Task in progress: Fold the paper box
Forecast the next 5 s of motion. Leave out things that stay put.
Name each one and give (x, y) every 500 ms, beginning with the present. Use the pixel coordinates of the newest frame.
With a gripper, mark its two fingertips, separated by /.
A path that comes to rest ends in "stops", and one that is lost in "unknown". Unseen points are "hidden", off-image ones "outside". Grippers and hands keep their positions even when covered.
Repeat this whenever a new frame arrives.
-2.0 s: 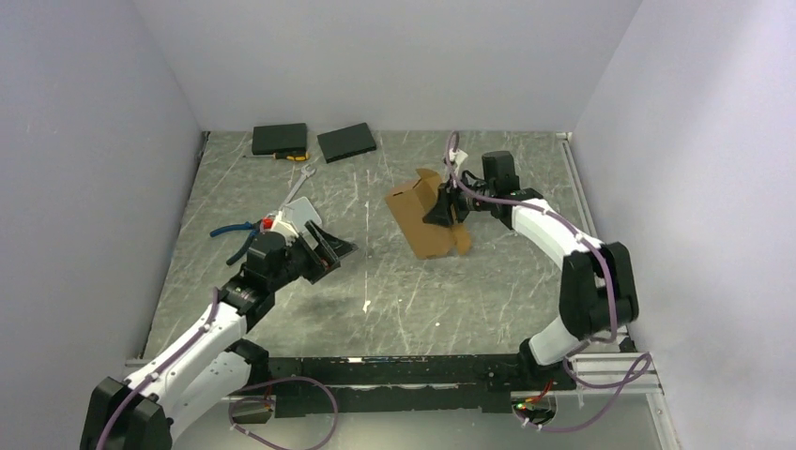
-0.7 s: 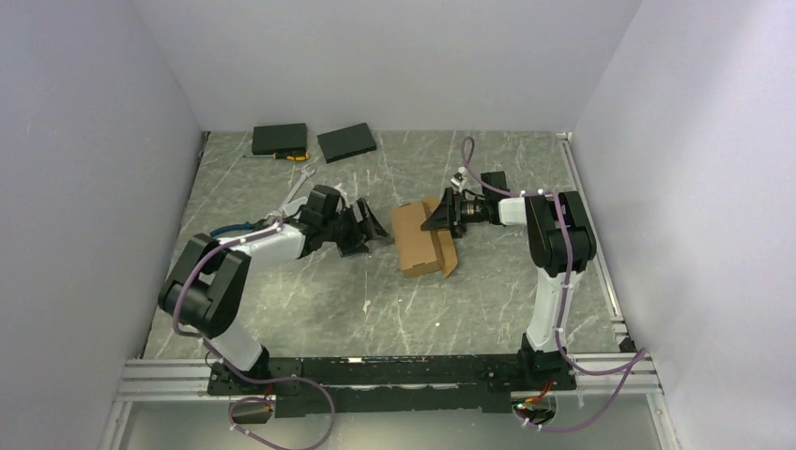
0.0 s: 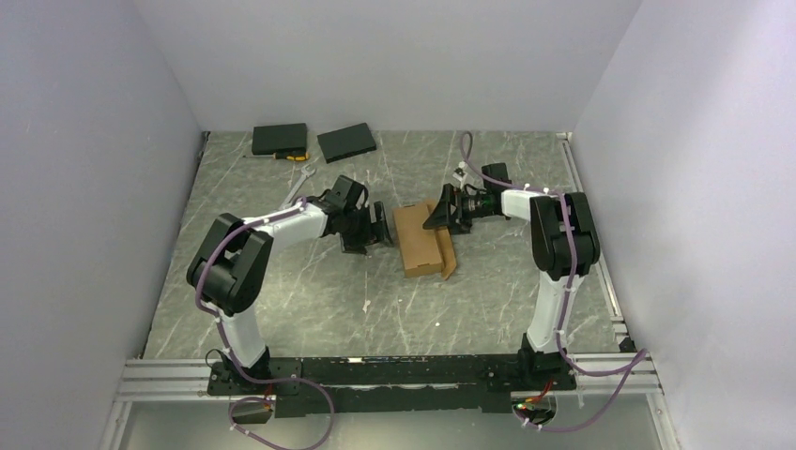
robot's left gripper: (367, 252)/(392, 245) (369, 247)/(392, 241) (381, 241)/(403, 235) (386, 243)/(407, 237) (383, 240)/(406, 235) (369, 232)/(397, 230) (356, 248)/(382, 241) (372, 252)/(394, 245) (378, 250)/(398, 243) stops
robot's right gripper: (424, 226)/(438, 232) (433, 225)/(449, 226) (433, 229)/(441, 230) (425, 238)/(430, 240) (437, 228)/(447, 227) (455, 271)/(456, 234) (462, 284)/(455, 248) (455, 286)/(449, 260) (445, 281)/(441, 268) (443, 277)/(442, 274) (441, 274)/(440, 273)

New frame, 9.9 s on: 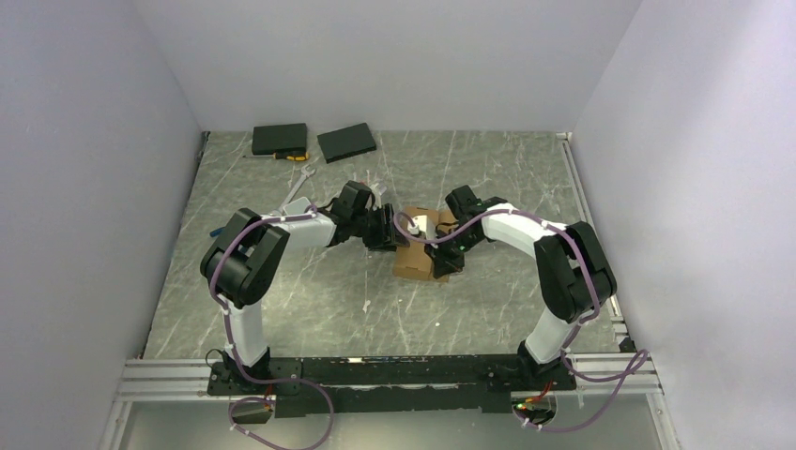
robot's right gripper: (434, 276)/(434, 276) (431, 277)/(431, 277) (433, 278)/(435, 272) (441, 283)/(444, 270) (436, 279)/(436, 278) (433, 278)/(433, 278) (429, 279)/(429, 279) (429, 279)/(429, 278) (427, 279)/(429, 270) (459, 235)/(469, 223) (451, 219)/(460, 214)

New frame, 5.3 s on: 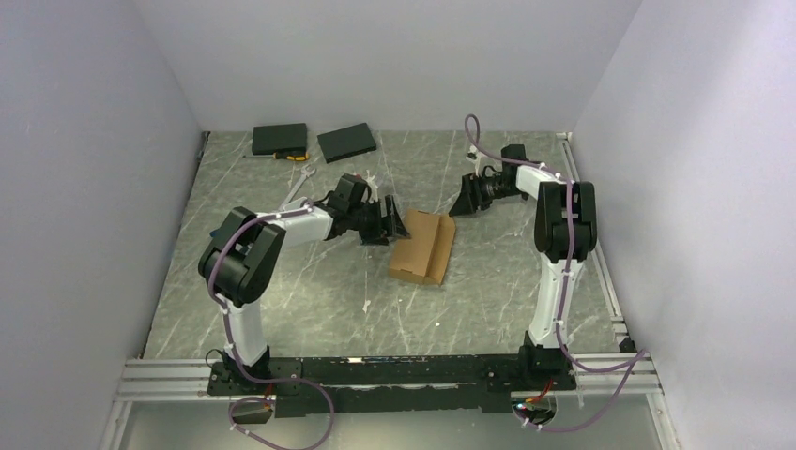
robot's right gripper: (449, 214)/(457, 211) (447, 216)/(450, 214) (447, 218)/(447, 218) (447, 224)/(447, 224) (448, 227)/(448, 226) (449, 227)/(449, 227) (448, 230)/(451, 227) (448, 228)/(452, 224) (448, 225)/(452, 221) (448, 223)/(448, 222) (447, 231)/(447, 230)

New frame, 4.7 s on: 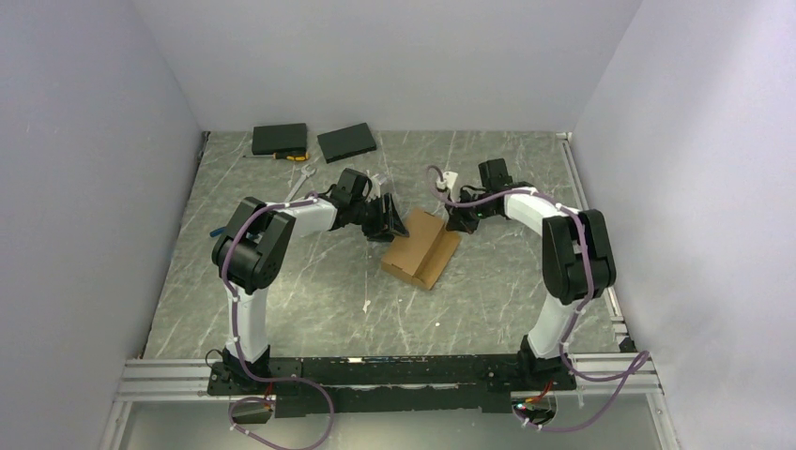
robot's right gripper: (447, 228)/(447, 228) (447, 229)/(450, 225) (454, 232)/(458, 225) (458, 233)/(464, 226) (456, 235)/(462, 229) (453, 232)/(453, 232) (450, 232)/(450, 231) (448, 227)/(448, 227) (445, 225)/(445, 225) (444, 225)/(446, 222) (455, 217)/(459, 213)

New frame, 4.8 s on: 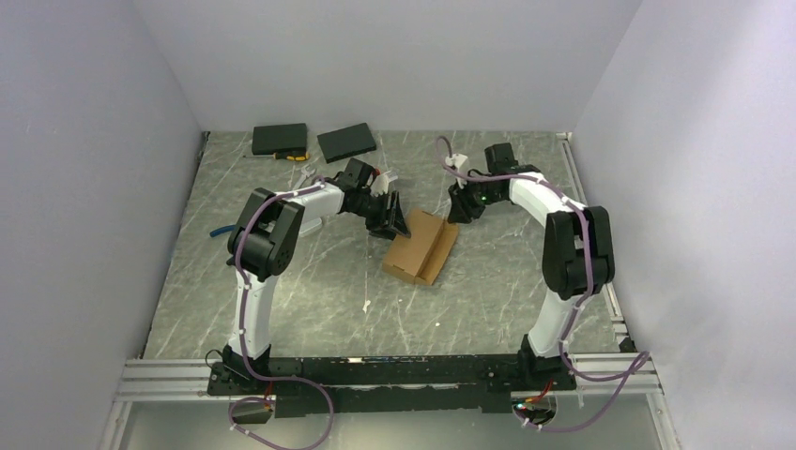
robot's right gripper: (449, 221)/(452, 216) (460, 232)/(463, 231) (455, 219)/(461, 216) (450, 225)/(451, 224) (450, 225)/(450, 224) (447, 223)/(447, 223) (445, 222)/(445, 221) (447, 221)/(448, 220) (448, 221)/(450, 220) (453, 219)/(455, 217) (461, 219)/(465, 217)

